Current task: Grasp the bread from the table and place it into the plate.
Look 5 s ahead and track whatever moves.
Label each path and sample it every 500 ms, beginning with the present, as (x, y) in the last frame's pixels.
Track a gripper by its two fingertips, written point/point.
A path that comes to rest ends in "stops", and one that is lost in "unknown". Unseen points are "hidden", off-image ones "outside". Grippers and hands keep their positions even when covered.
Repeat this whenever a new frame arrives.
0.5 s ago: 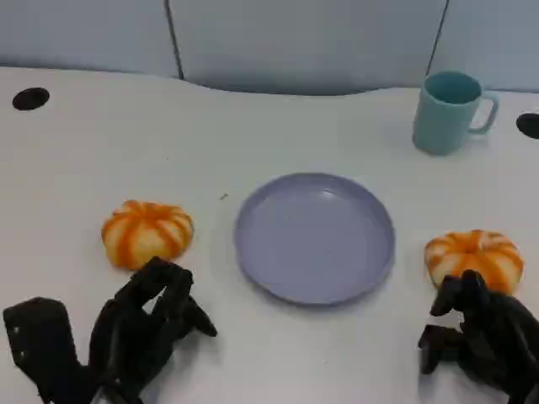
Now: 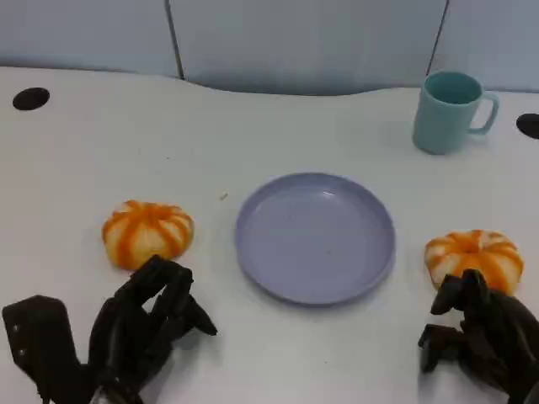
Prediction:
orange striped bread bun: (147, 235) (147, 235) (147, 235) (147, 235) (147, 235) (147, 235) (147, 235) (147, 235) (153, 234) (162, 223) (197, 187)
left gripper: (214, 332)/(171, 317) (211, 314)/(186, 271) (209, 296)/(201, 225) (184, 279)/(191, 178) (174, 274)/(183, 182) (164, 270)/(175, 186) (156, 265)/(169, 191) (155, 262)/(175, 205) (158, 261)/(178, 213) (167, 253)/(182, 206) (200, 221)/(212, 170)
right gripper: (425, 370)/(435, 312) (424, 369)/(433, 312) (422, 368)/(432, 311) (420, 366)/(430, 309) (419, 369)/(430, 311) (418, 371)/(429, 314) (418, 374)/(429, 317) (419, 382)/(430, 324) (420, 389)/(431, 331) stops

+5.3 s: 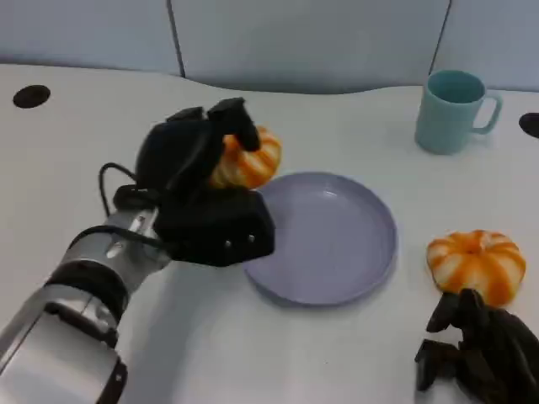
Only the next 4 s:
orange striped bread bun: (237, 160) (320, 194) (311, 218) (304, 237) stops
left gripper: (237, 198)/(253, 148) (313, 226)/(336, 190) (303, 244)/(340, 200) (292, 253)/(336, 203) (275, 227)/(301, 182) (259, 200)/(265, 162) (246, 253)/(235, 224) (233, 306)/(204, 285) (222, 348)/(179, 335)

